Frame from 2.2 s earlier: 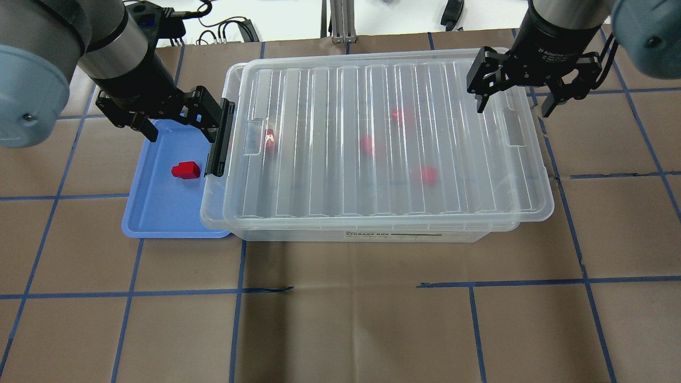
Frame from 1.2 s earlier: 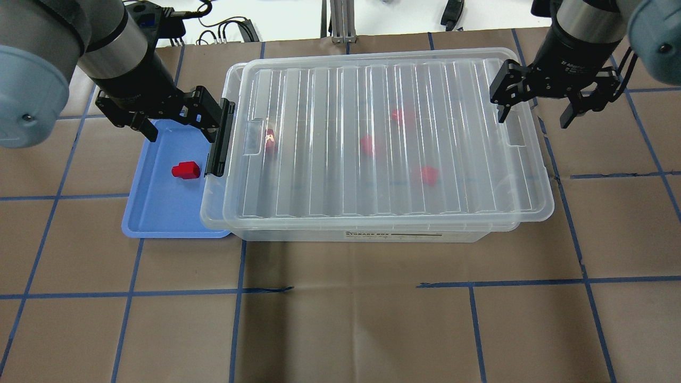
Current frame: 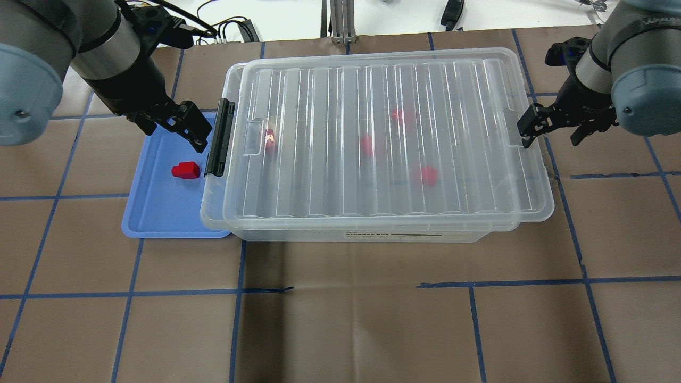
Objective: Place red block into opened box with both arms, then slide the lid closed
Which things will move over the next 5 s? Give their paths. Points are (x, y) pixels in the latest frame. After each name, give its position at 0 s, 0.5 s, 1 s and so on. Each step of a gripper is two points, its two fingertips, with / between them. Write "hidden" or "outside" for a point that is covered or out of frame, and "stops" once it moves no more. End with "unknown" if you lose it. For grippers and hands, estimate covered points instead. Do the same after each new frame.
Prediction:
red block: (186, 170) (186, 170) (186, 170) (186, 170) (186, 170) (186, 170) (186, 170) (186, 170) (186, 170) (184, 158) (180, 144)
clear ribbed plastic lid: (385, 140) (412, 142) (451, 143) (480, 142) (487, 141) stops
robot's left gripper: (156, 132)/(202, 148) (165, 126)/(191, 157) (166, 121)/(169, 161) (145, 116)/(139, 157) (154, 119)/(148, 156) (170, 131)/(166, 164) (184, 144)/(181, 175) (190, 156)/(187, 185) (192, 160)/(190, 184) (190, 160)/(189, 171) (186, 143)/(185, 156)
robot's right gripper: (527, 144)/(572, 142) (551, 150)/(595, 146) (595, 155)/(641, 149) (631, 154)/(680, 148) (649, 150)/outside (668, 132)/outside (623, 93)/outside (519, 76)/(581, 83) (483, 86)/(544, 93) stops

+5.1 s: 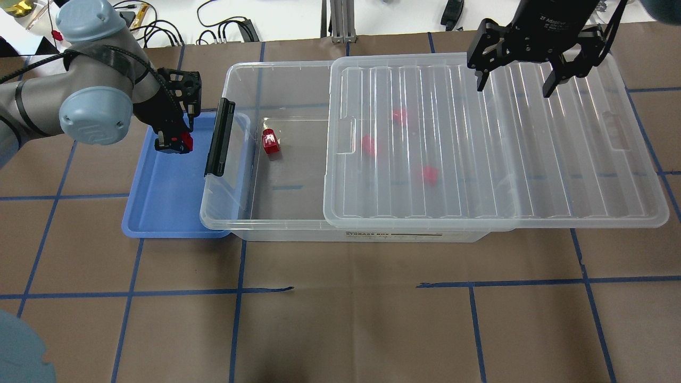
red block: (180, 141) (205, 136) (245, 147) (275, 161) (287, 175) (291, 180) stops
robot's left gripper: (186, 140)/(186, 152) (205, 130)/(205, 144) (251, 142)/(252, 156) (280, 157)/(281, 170) (294, 171)/(295, 183) (299, 175)/(299, 188) (294, 157)/(296, 186) (274, 146)/(278, 179) (227, 142)/(246, 175) (184, 134)/(230, 150) (170, 134)/(225, 133)
robot's right gripper: (482, 88)/(542, 94) (482, 88)/(542, 94) (481, 88)/(542, 94) (482, 88)/(543, 94) (483, 90)/(544, 96) (484, 90)/(545, 97) (484, 90)/(545, 96) (486, 89)/(547, 95) (552, 81)/(612, 83) (659, 100)/outside outside

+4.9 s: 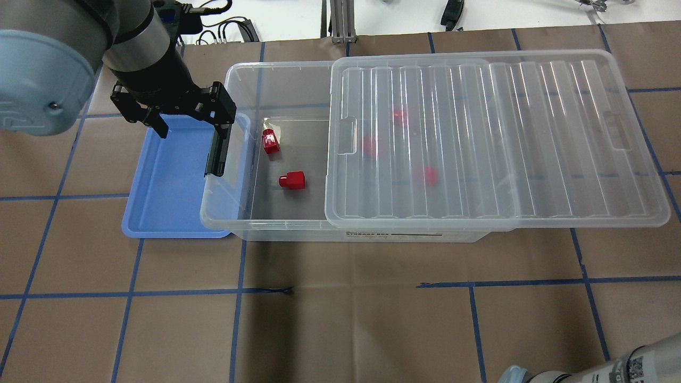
clear ribbed plastic lid: (488, 141) (488, 141) (480, 140) (458, 139) (435, 140) (415, 141) (393, 141) stops
robot's right gripper: outside (669, 147)/outside (644, 148)/outside (616, 140)/(660, 145) (596, 144)/(638, 149) (573, 148)/(614, 151) (551, 146)/(591, 147) (539, 144)/(579, 145) (533, 138)/(574, 138) (498, 107)/(546, 109) (479, 97)/(533, 103)

